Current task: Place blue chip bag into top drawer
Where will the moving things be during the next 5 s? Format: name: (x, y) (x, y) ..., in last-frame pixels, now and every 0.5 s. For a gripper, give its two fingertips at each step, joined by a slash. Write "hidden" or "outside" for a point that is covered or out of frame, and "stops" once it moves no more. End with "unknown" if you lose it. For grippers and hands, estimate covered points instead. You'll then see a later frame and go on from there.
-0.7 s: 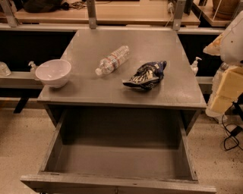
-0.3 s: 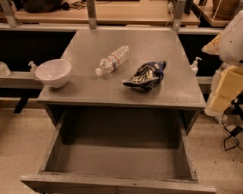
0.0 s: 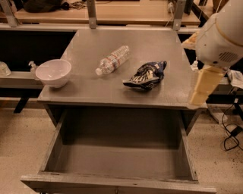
blue chip bag: (147, 76) (147, 76) (148, 75) (150, 73) (150, 72) (149, 71) (149, 70) (150, 68) (151, 65) (145, 61) (147, 45)
robot gripper with yellow fingers: (182, 45)/(192, 108) (146, 48)/(157, 99) (131, 53)/(142, 96) (127, 59)/(138, 97) (125, 66)/(133, 95) (126, 75)/(130, 89) (126, 78)/(128, 83) (125, 72)/(127, 75) (124, 55)/(126, 58) (123, 34)/(126, 37) (118, 16)/(121, 19)

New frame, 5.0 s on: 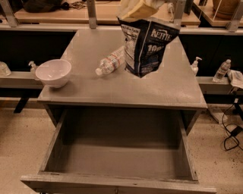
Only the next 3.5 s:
blue chip bag: (147, 45) (135, 54) (126, 75) (120, 98) (116, 112) (112, 131) (109, 149) (106, 162)
robot gripper with yellow fingers: (118, 16)/(121, 19) (108, 25)/(111, 29) (100, 47)/(103, 51) (95, 70)/(98, 75) (96, 85)/(99, 90) (94, 72)/(104, 102) (92, 59)/(109, 113) (90, 50)/(113, 121)

